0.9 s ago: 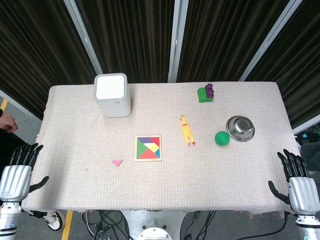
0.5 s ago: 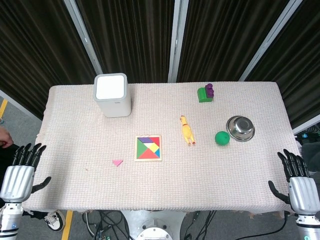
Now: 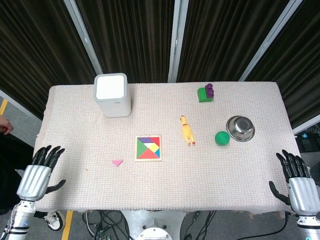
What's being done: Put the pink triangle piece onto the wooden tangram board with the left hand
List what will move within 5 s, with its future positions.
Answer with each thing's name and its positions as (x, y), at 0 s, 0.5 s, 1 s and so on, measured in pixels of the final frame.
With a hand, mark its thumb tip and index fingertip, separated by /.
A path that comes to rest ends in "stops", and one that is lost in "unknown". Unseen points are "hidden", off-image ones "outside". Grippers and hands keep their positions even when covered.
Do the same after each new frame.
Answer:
pink triangle piece: (118, 163) (118, 163) (118, 163) (118, 163) (118, 163) (118, 163) (118, 163) (118, 163) (118, 161) (123, 155) (135, 149)
left robot hand: (65, 181)/(65, 149) (90, 175)/(93, 145) (104, 173)/(108, 147) (114, 170)/(118, 148) (116, 169)/(118, 152) (117, 168)/(118, 155) (117, 168)/(118, 157) (118, 167)/(118, 159) (118, 165)/(118, 158) (123, 160)/(123, 152) (135, 154)/(135, 146)

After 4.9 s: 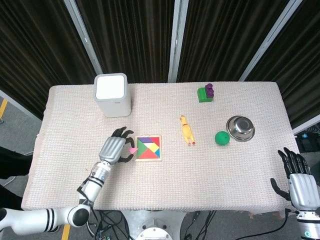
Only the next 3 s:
pink triangle piece: (133, 150) (142, 146) (147, 145) stops
left robot hand: (133, 155)/(134, 147) (143, 151)/(143, 143) (147, 150)/(147, 142) (148, 149)/(147, 142) (148, 149)/(150, 138) (146, 148)/(148, 134) (99, 152)/(101, 135)

